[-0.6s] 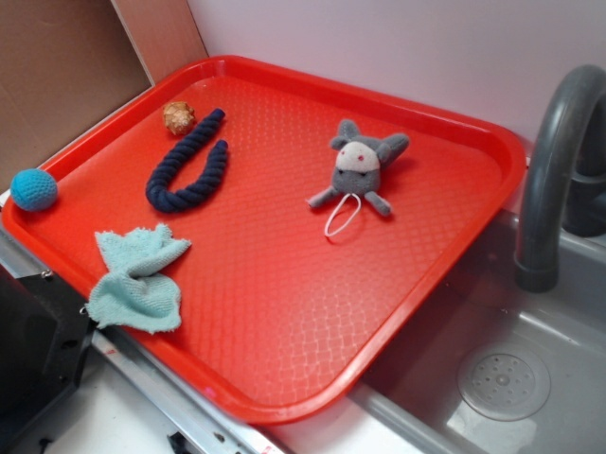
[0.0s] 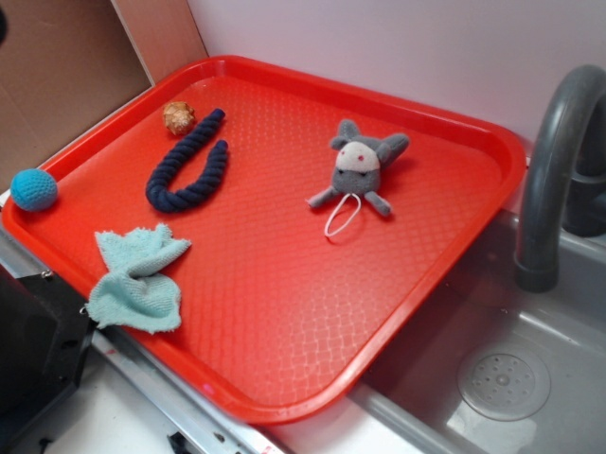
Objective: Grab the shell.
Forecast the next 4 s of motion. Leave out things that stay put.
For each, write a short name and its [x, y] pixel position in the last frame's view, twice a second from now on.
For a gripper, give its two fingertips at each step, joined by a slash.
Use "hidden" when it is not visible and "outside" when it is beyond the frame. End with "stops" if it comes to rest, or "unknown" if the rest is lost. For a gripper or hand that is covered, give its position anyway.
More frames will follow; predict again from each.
orange-brown seashell: [179, 117] [179, 117] [179, 117] [179, 117] [178, 117] [170, 95] [160, 60] [150, 24] [144, 3]
robot's right gripper: outside/[3, 31] [32, 57]/[101, 31] [109, 91]/[170, 49] [140, 113]/[191, 76] [156, 127]/[204, 92] [174, 138]/[215, 109] [172, 143]/[212, 118] [144, 61]/[198, 47] outside

